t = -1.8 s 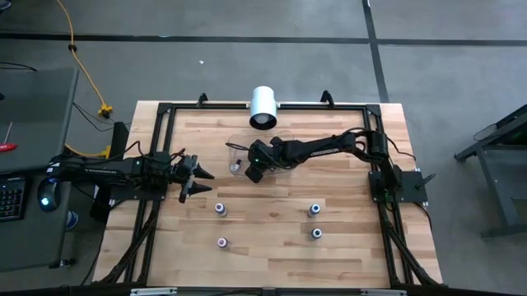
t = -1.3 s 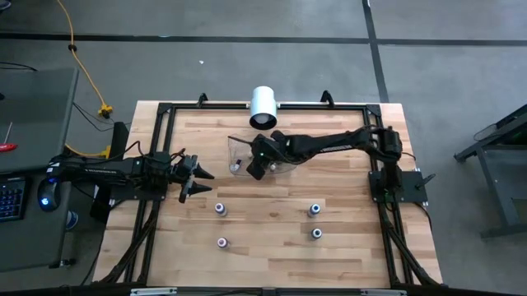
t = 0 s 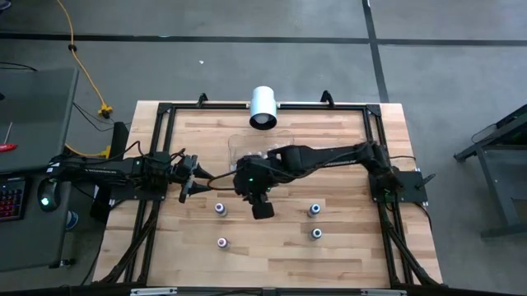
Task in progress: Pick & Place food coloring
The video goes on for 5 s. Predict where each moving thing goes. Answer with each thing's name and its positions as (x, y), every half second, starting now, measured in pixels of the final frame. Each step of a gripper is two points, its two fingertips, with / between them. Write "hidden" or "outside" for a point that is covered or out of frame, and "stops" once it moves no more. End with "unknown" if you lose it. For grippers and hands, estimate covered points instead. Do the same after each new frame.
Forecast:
purple food coloring bottle: (221, 210) (221, 210) (221, 210) (221, 210) (221, 210) (221, 210) (221, 210) (221, 210) (221, 210) (221, 210) (224, 198)
robot's right gripper: (244, 200)/(243, 192) (226, 210)/(225, 203) (226, 212)/(224, 201) (222, 214)/(220, 201) (220, 215)/(219, 202) (217, 215)/(216, 202) (218, 215)/(217, 203) (219, 214)/(218, 206) (219, 213)/(219, 207) (218, 213)/(218, 207) (224, 205)/(225, 199)

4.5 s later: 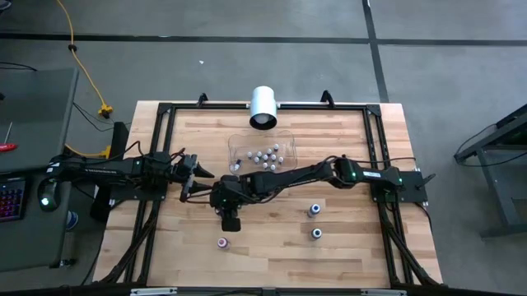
purple food coloring bottle: (221, 210) (224, 198) (232, 179) hidden hidden hidden hidden hidden hidden hidden hidden
robot's right gripper: (218, 213)/(218, 207) (224, 205)/(225, 199) (234, 179)/(237, 173) (260, 155)/(265, 150) (261, 152)/(266, 147) (248, 154)/(253, 149) (266, 149)/(271, 146) (278, 141)/(283, 137) stops

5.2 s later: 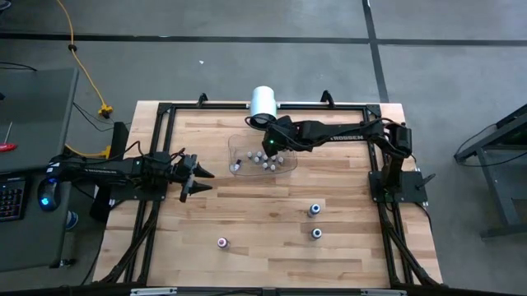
robot's right gripper: (280, 139)/(285, 137) (280, 140)/(285, 138) (280, 142)/(285, 140) (278, 142)/(286, 140) (279, 141)/(288, 138) (285, 142)/(295, 137) (301, 172)/(310, 166) (311, 198)/(320, 193) (310, 207)/(321, 201) (312, 209)/(325, 203) (310, 211)/(323, 206)

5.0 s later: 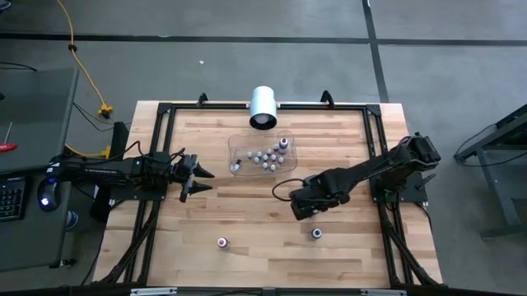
robot's right gripper: (309, 212)/(323, 207) (312, 211)/(322, 207) (311, 210)/(319, 207) (311, 214)/(317, 211) (308, 212)/(314, 209) (295, 188)/(300, 185) (274, 167)/(280, 163) (280, 159)/(284, 155) (283, 156)/(288, 152) (286, 165)/(291, 161) (284, 168)/(289, 164)

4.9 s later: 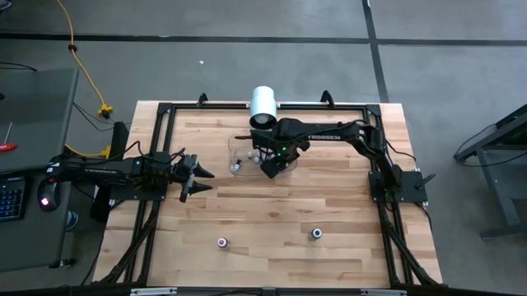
robot's right gripper: (284, 168)/(288, 164) (283, 166)/(289, 161) (284, 164)/(291, 157) (289, 168)/(296, 160) (315, 203)/(319, 192) (325, 223)/(334, 215) (317, 233)/(328, 229) (313, 234)/(324, 231) stops

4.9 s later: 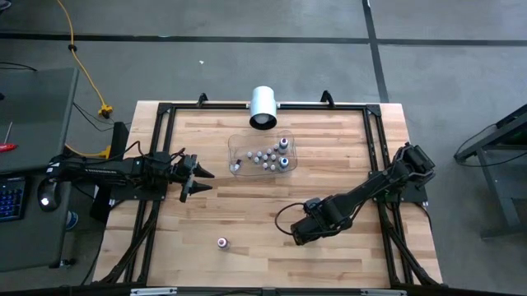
dark teal food coloring bottle: hidden hidden hidden hidden hidden hidden (274, 170) (249, 152) (250, 155) (254, 157) hidden
robot's right gripper: (313, 235)/(321, 233) (314, 236)/(320, 233) (315, 235)/(320, 233) (314, 234)/(319, 232) (313, 234)/(318, 231) (302, 216)/(307, 213) (279, 179)/(284, 175) (258, 156)/(262, 152) (257, 158)/(259, 153) (260, 162)/(261, 156) (263, 167)/(264, 162)

